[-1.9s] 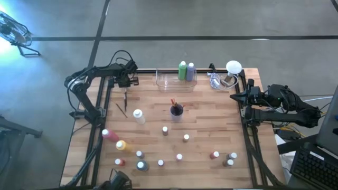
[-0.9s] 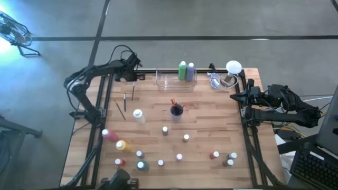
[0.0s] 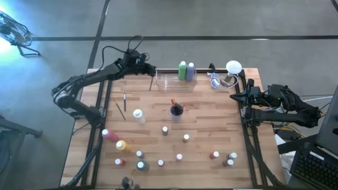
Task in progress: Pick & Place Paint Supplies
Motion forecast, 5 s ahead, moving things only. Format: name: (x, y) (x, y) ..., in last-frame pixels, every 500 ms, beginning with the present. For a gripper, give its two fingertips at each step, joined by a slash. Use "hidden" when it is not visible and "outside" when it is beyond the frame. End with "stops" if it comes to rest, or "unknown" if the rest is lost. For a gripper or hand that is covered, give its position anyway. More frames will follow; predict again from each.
thin black paintbrush: (152, 82) (168, 89) (179, 97) (182, 104) (178, 107) stops
robot's left gripper: (156, 65)/(156, 65) (170, 71)/(170, 71) (177, 90)/(177, 90) (183, 96)/(183, 96) (179, 100)/(179, 100) (181, 105)/(181, 105) (181, 106)/(181, 107) (180, 103)/(179, 107) (167, 94)/(167, 99) (131, 68)/(135, 70) (127, 76)/(131, 77)

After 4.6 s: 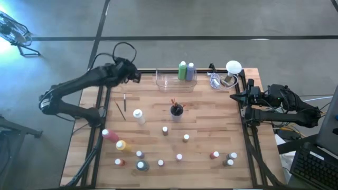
black paintbrush with silver ferrule: (125, 102) (125, 102) (125, 102) (125, 102) (125, 102) (125, 102) (124, 102) (123, 102) (132, 95) (151, 86) (168, 90)
robot's left gripper: (127, 68)/(132, 69) (126, 79)/(130, 80) (123, 88)/(127, 89) (125, 91)/(129, 92) (126, 92)/(130, 92) (125, 93)/(129, 94) (127, 93)/(129, 93) (128, 92)/(128, 92) (135, 84)/(135, 84) (154, 72)/(154, 72) (167, 80)/(167, 81)

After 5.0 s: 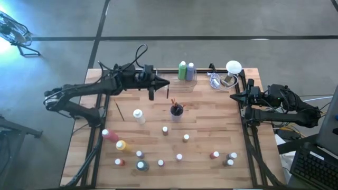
black paintbrush with silver ferrule: (168, 90) (176, 101) (178, 106) stops
robot's left gripper: (167, 80)/(167, 81) (178, 94)/(178, 94) (183, 100)/(183, 101) (182, 104)/(182, 105) (182, 103)/(182, 104) (182, 103)/(182, 104) (180, 95)/(180, 97) (136, 71)/(138, 72) (123, 78)/(128, 80) (112, 91)/(118, 92) (115, 95)/(120, 95)

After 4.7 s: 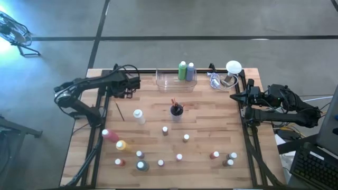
long thin dark paintbrush: (119, 110) (119, 110) (119, 110) (119, 110) (119, 110) (118, 110) (118, 109) (127, 103) (141, 98) (156, 93) (169, 90)
robot's left gripper: (114, 94)/(119, 95) (117, 96)/(122, 96) (115, 99)/(119, 98) (115, 99)/(120, 98) (116, 98)/(119, 97) (117, 100)/(118, 100) (122, 96)/(122, 96) (132, 90)/(132, 90) (143, 81)/(144, 81) (161, 74)/(161, 74) (176, 75)/(176, 75)

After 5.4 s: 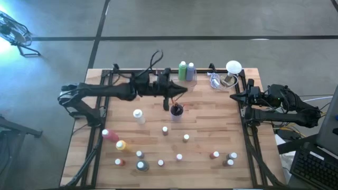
long thin dark paintbrush: (179, 97) (176, 103) (175, 107) stops
robot's left gripper: (184, 87)/(184, 87) (181, 95)/(181, 95) (178, 99)/(178, 99) (183, 105)/(183, 105) (184, 106)/(184, 106) (183, 105)/(183, 105) (186, 100)/(186, 104) (180, 92)/(180, 95) (155, 82)/(157, 86) (141, 91)/(144, 97) (137, 104)/(141, 108)

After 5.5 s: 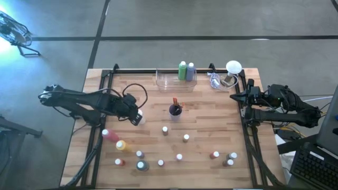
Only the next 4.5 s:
white paint bottle: (139, 117) (139, 117) (139, 117) (140, 116) (140, 116) (140, 116) (140, 116) (142, 114) (144, 111) (146, 109)
robot's left gripper: (133, 111)/(137, 114) (133, 113)/(137, 116) (134, 112)/(138, 116) (135, 110)/(141, 115) (136, 108)/(142, 113) (137, 108)/(143, 114) (138, 108)/(143, 113) (139, 109)/(142, 112) (140, 109)/(143, 112) (146, 96)/(149, 99)

